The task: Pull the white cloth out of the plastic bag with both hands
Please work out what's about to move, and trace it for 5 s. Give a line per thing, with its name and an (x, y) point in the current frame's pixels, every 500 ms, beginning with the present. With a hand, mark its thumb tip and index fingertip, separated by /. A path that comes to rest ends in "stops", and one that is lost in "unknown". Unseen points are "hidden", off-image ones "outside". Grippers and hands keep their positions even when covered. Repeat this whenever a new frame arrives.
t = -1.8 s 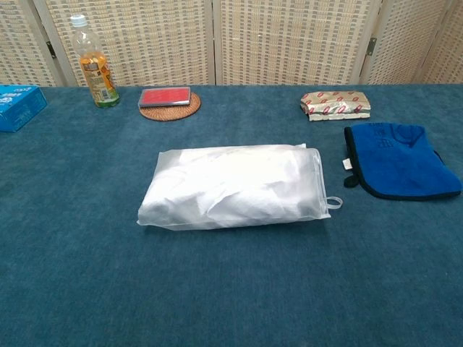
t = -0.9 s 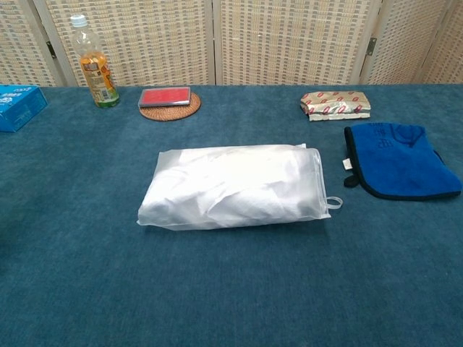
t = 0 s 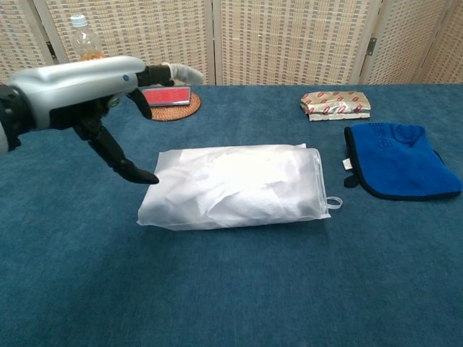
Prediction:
translucent plastic bag: (236, 187) (236, 187) (236, 187) (236, 187) (235, 185) (235, 185) (235, 182) (232, 165) (233, 146) (242, 130) (254, 127)
white cloth: (233, 187) (233, 187) (233, 187) (233, 187) (233, 185) (233, 185) (234, 182) (231, 165) (232, 146) (241, 130) (253, 127)
left robot hand: (158, 181)/(203, 80) (190, 204)/(234, 115) (207, 212)/(245, 134) (209, 214)/(243, 144) (199, 219)/(234, 152) (194, 215)/(229, 153) (198, 207)/(220, 162) (207, 189)/(220, 146) (207, 174)/(218, 128) (209, 161)/(222, 108) (217, 158)/(232, 102)
right robot hand: outside outside outside outside outside outside outside outside outside (428, 111)/(410, 59) (387, 111)/(362, 55)

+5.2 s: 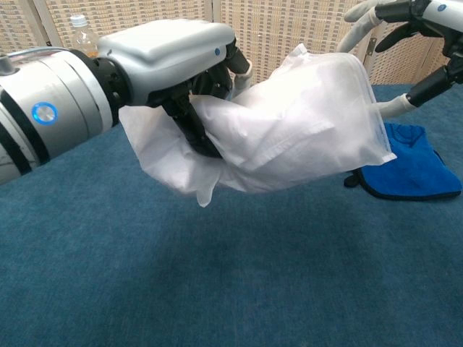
translucent plastic bag: (259, 127) (258, 124) (247, 131) (247, 126) (250, 119) (251, 115) (258, 123) (278, 156) (280, 160) (279, 164) (279, 166)
white cloth: (258, 127) (257, 124) (246, 131) (247, 126) (250, 119) (251, 115) (258, 123) (276, 156) (278, 160) (278, 164) (279, 166)
left robot hand: (221, 158)/(237, 100) (220, 156)/(235, 99) (212, 159)/(221, 106) (214, 153)/(225, 98) (218, 148)/(228, 91) (221, 148)/(229, 90) (217, 159)/(226, 98) (195, 174)/(227, 110) (183, 185)/(215, 126) (182, 197)/(213, 145) (189, 219)/(226, 173)
right robot hand: (366, 111)/(338, 54) (354, 118)/(319, 58) (354, 127)/(324, 64) (346, 137)/(318, 71) (342, 133)/(313, 73) (331, 120)/(311, 75) (345, 112)/(311, 75) (336, 119)/(297, 78) (333, 131)/(299, 93) (333, 136)/(306, 108) (335, 136)/(310, 111)

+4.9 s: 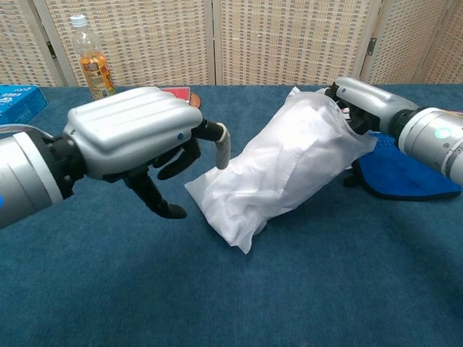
translucent plastic bag: (279, 166) (282, 167) (283, 167) (284, 168) (285, 169) (285, 170) (282, 172) (280, 173) (278, 174) stops
white cloth: (278, 166) (281, 167) (282, 167) (283, 168) (284, 169) (284, 170) (282, 172) (280, 173) stops
left robot hand: (186, 215)/(221, 168) (203, 236)/(242, 194) (218, 249)/(255, 210) (225, 253)/(262, 215) (230, 257)/(268, 219) (229, 258)/(263, 223) (224, 257)/(251, 224) (222, 257)/(245, 225) (222, 256)/(240, 228) (226, 250)/(236, 230) (227, 243)/(232, 232)
right robot hand: (333, 136)/(309, 111) (339, 135)/(315, 112) (341, 135)/(318, 112) (343, 138)/(320, 116) (345, 141)/(321, 119) (347, 144)/(323, 121) (345, 146)/(321, 123) (343, 148)/(320, 125) (342, 149)/(320, 127) (342, 151)/(320, 129) (344, 152)/(321, 130)

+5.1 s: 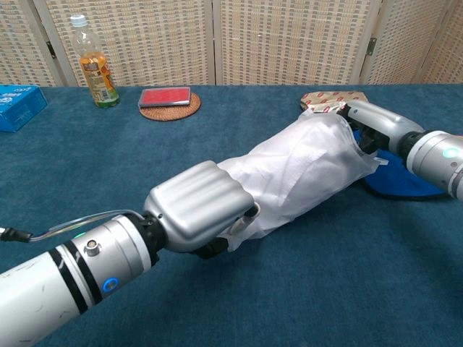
translucent plastic bag: (277, 176) (280, 179) (274, 179) (256, 166) (232, 162) (204, 169) (191, 170) (186, 169) stops
white cloth: (278, 176) (283, 178) (293, 174) (314, 148) (340, 126) (365, 124) (368, 135) (369, 146) (374, 154) stops
left robot hand: (227, 242)/(231, 233) (220, 238)/(226, 229) (198, 226)/(206, 217) (166, 207)/(175, 199) (140, 194)/(148, 186) (117, 188)/(124, 181) (104, 186)/(110, 179) (101, 189)/(126, 150) (85, 173)/(116, 113) (48, 132)/(61, 84) outside
right robot hand: (344, 153)/(321, 131) (348, 149)/(325, 128) (354, 143)/(336, 123) (371, 114)/(356, 94) (397, 82)/(381, 62) (417, 61)/(402, 40) (422, 57)/(407, 35) (403, 71)/(395, 37) (410, 77)/(406, 29) (442, 90)/(428, 35) outside

